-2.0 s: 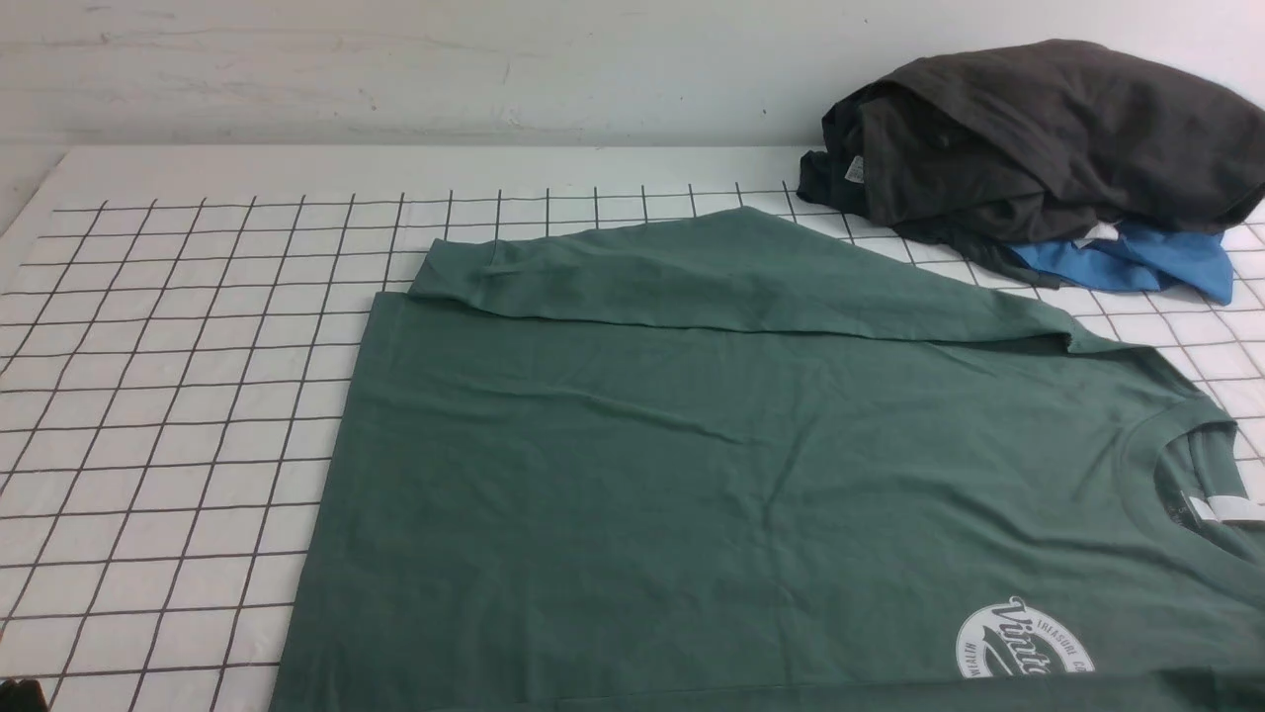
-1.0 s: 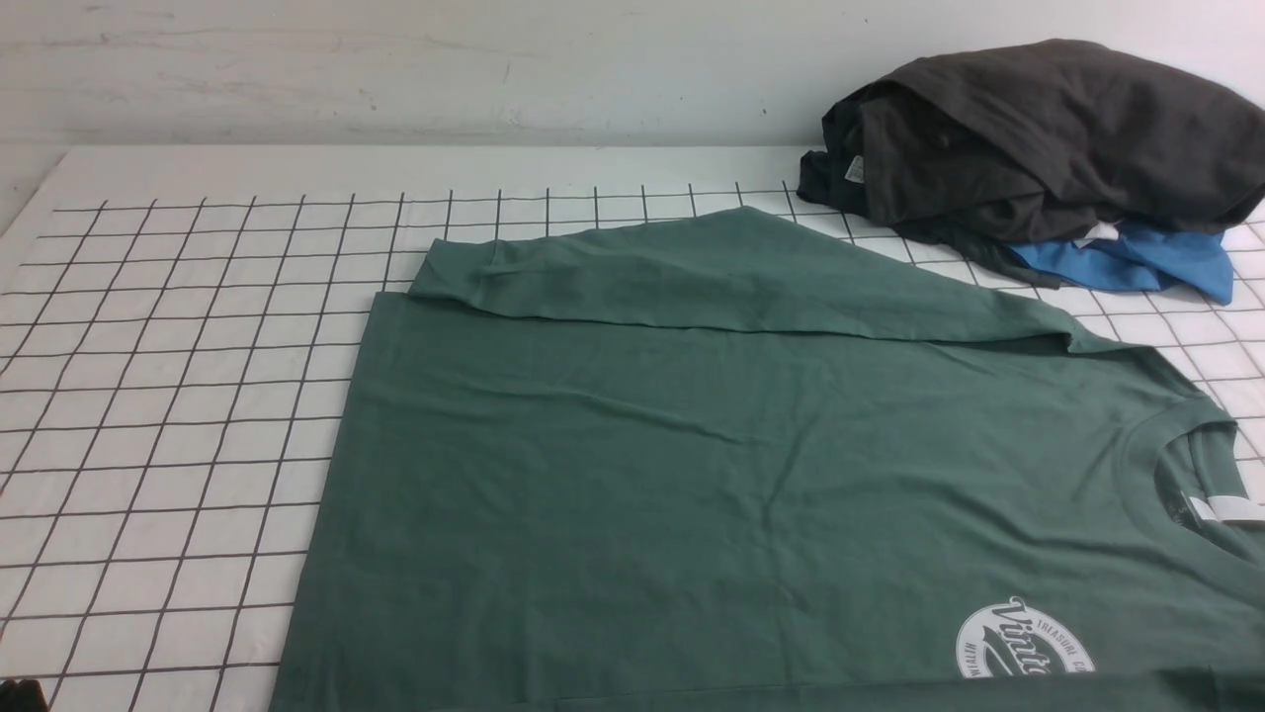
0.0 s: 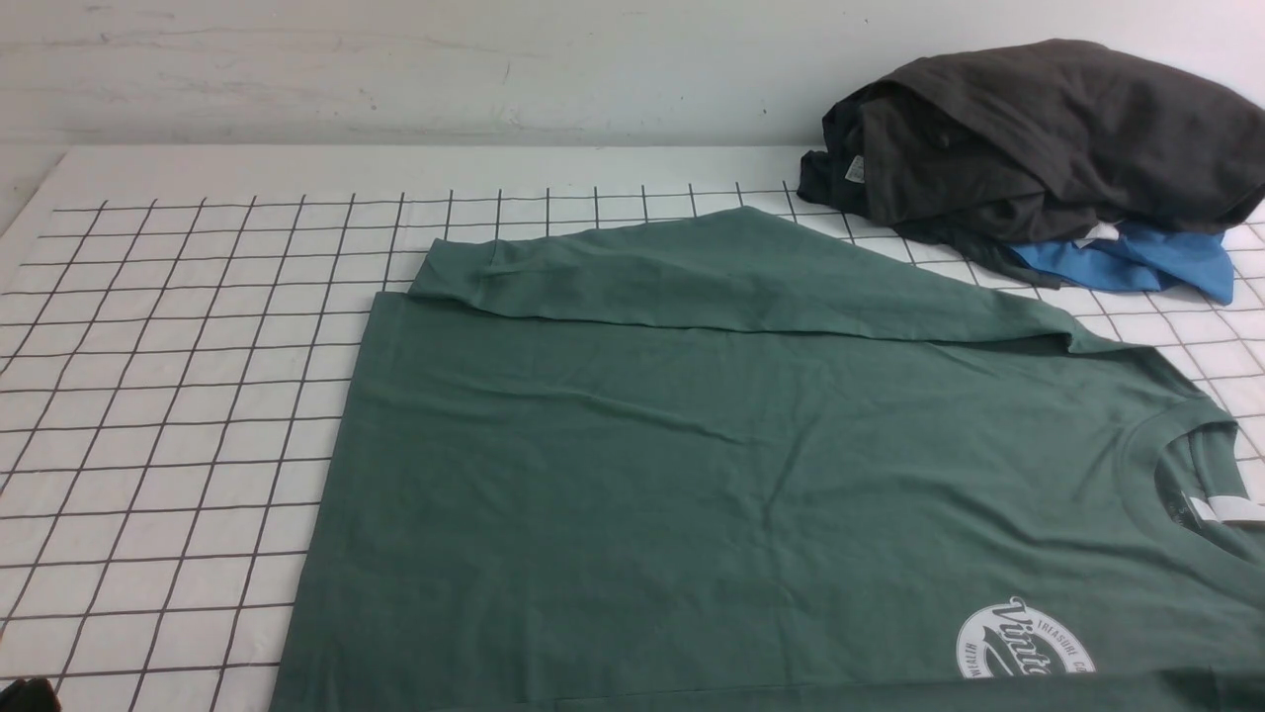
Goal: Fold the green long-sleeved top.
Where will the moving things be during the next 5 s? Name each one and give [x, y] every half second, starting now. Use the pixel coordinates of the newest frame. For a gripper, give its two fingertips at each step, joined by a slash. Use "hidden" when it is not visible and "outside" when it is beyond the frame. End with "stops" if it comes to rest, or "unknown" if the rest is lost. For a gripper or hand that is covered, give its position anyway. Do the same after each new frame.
robot's left gripper: [37, 710]/[37, 710] [110, 669]/[110, 669] [83, 616]/[83, 616] [71, 584]/[71, 584] outside outside outside outside [383, 699]/[388, 704] [383, 428]/[388, 432] [390, 444]/[395, 448]
robot's right gripper: outside outside outside outside outside [1100, 686]/[1100, 686] [1099, 685]/[1099, 685] [1099, 685]/[1099, 685] [1096, 678]/[1096, 678] [1095, 672]/[1095, 672] [1095, 665]/[1095, 665]

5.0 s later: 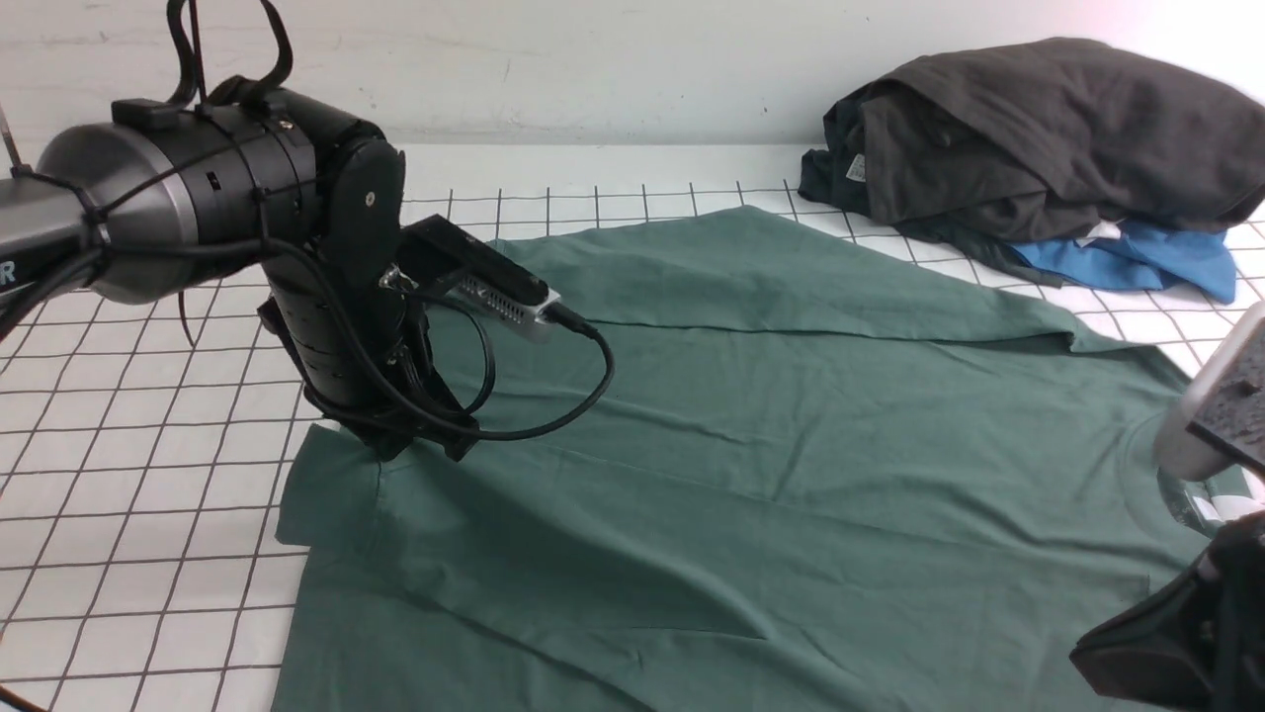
green long-sleeved top: [765, 498] [765, 498] [765, 498] [766, 498] [766, 498] [767, 501] [767, 517] stops
robot's left gripper: [390, 444]/[395, 448] [366, 374]/[411, 390] [374, 272]/[425, 276] [408, 284]/[454, 283] [444, 284]/[446, 284] [435, 210]/[436, 210] [396, 350]/[397, 350] [366, 550]/[367, 550] [320, 585]/[369, 603] outside outside
robot's right gripper: [1095, 665]/[1095, 665] [1084, 504]/[1084, 504] [975, 371]/[975, 371] [955, 394]/[955, 394] [955, 394]/[955, 394] [977, 398]/[977, 398] [1045, 407]/[1045, 407] [993, 472]/[993, 472] [1029, 545]/[1029, 545] [1138, 710]/[1138, 710] [1147, 708]/[1147, 708]

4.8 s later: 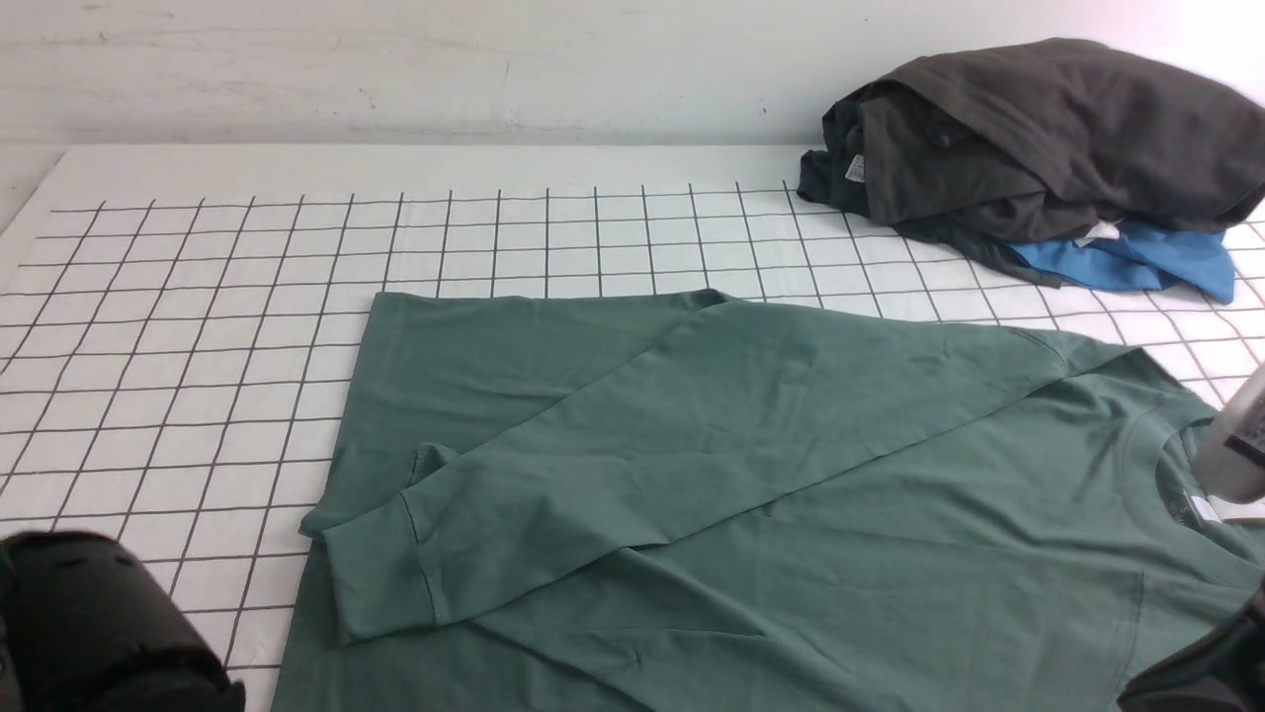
green long-sleeved top: [765, 526] [765, 526] [765, 526] [765, 526] [761, 526] [729, 546] [728, 546] [727, 546] [727, 546] [701, 514] [697, 464]
robot's left gripper: outside outside outside outside outside outside outside outside outside outside [257, 377]/[259, 380]
robot's right gripper: [1147, 708]/[1147, 708] [1147, 708]/[1147, 708] [1147, 708]/[1147, 708] [1147, 708]/[1147, 708] [1155, 700]/[1155, 700] outside outside outside outside [1089, 659]/[1089, 654] [1043, 393]/[1044, 389]

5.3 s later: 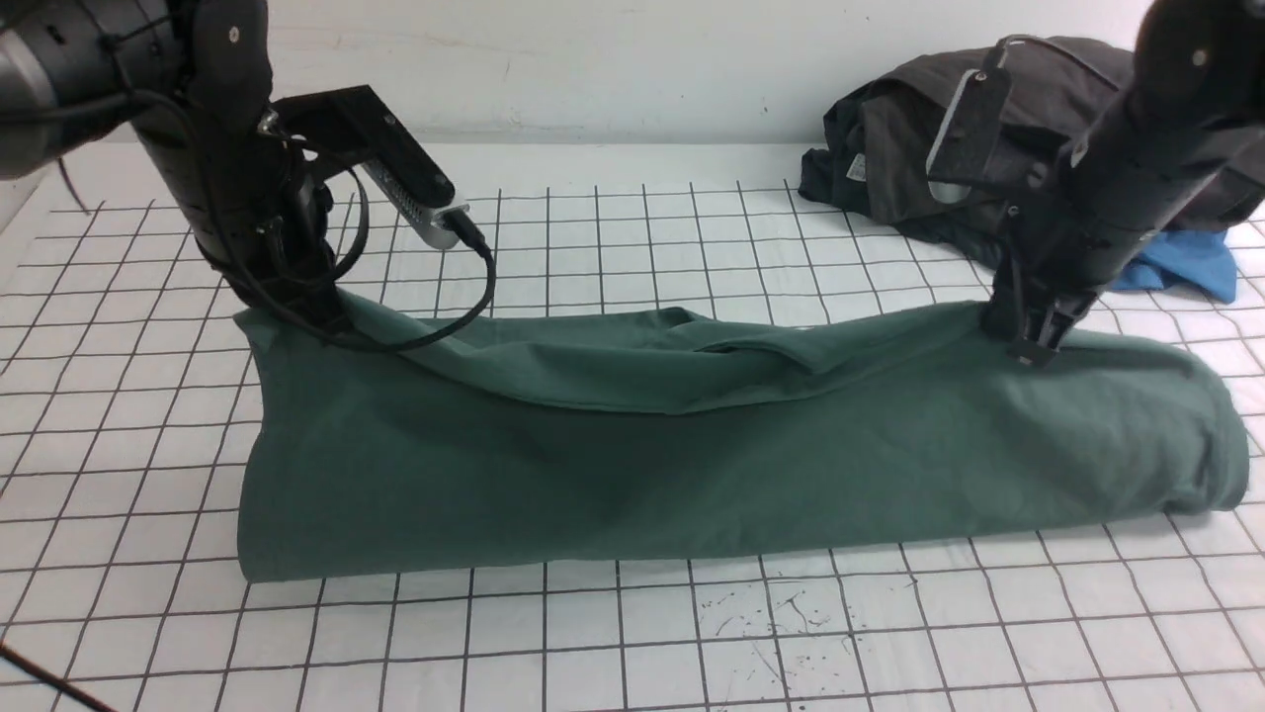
green long-sleeved top: [710, 439] [719, 424] [726, 416] [731, 413] [731, 414] [730, 414] [725, 405] stops
robot's left gripper: [293, 309]/[295, 311] [353, 304]/[354, 306] [352, 313]/[361, 322] [293, 246]/[342, 271] [294, 243]/[339, 261] [315, 258]/[322, 261] [348, 266]/[351, 268] [369, 294]/[371, 295] [343, 461]/[345, 461] [342, 472]/[344, 473] [342, 473]/[344, 473]
robot's right gripper: [997, 330]/[998, 326] [951, 322]/[952, 319] [929, 328]/[939, 315] [901, 255]/[930, 232] [716, 354]/[720, 350] [720, 366]/[720, 366] [777, 211]/[777, 211] [998, 108]/[998, 108] [1231, 371]/[1231, 371] [1201, 447]/[1247, 451] [1113, 447]/[1190, 459]

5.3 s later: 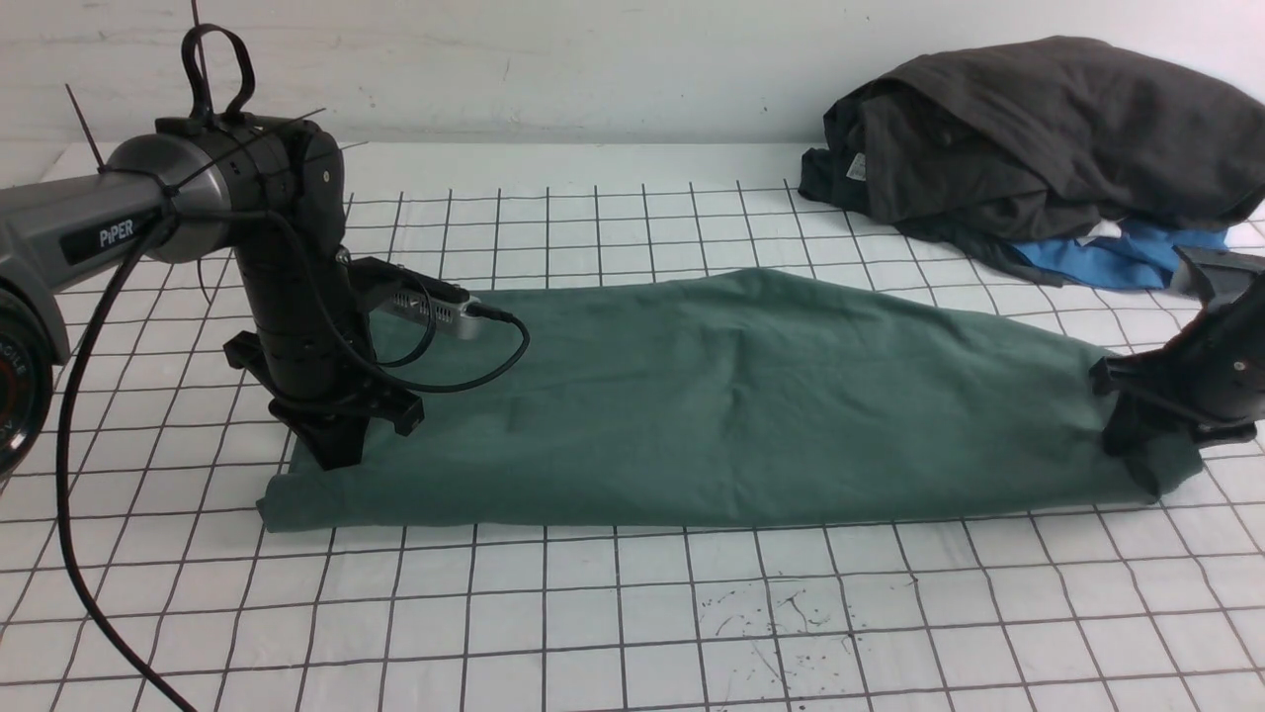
green long-sleeved top: [719, 407] [794, 384] [706, 378] [632, 406] [614, 413] stops
robot's left gripper: [342, 472]/[344, 473] [298, 316]/[301, 317] [96, 75]/[100, 77] outside outside outside outside outside outside outside outside
robot's right gripper: [1107, 452]/[1149, 457] [1240, 315]/[1248, 314] [886, 108]/[892, 106] [517, 318]/[523, 315] [430, 302]/[497, 275] [498, 434]/[511, 428] [474, 417]/[480, 412] [522, 244]/[557, 227] [838, 360]/[839, 358] [1135, 279]/[1136, 278] [1232, 334]/[1232, 333]

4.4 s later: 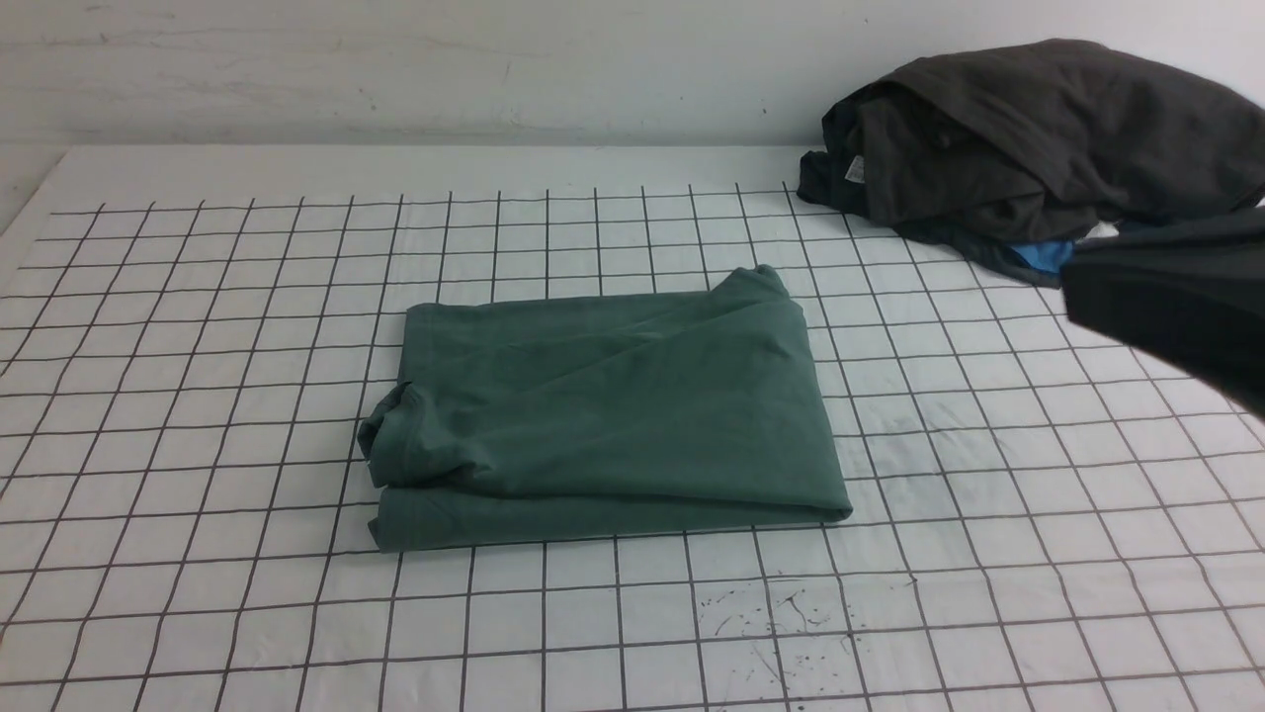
robot's right gripper: [1079, 278]/[1080, 277] [1223, 339]/[1223, 338] [1190, 341]/[1190, 340] outside outside stops

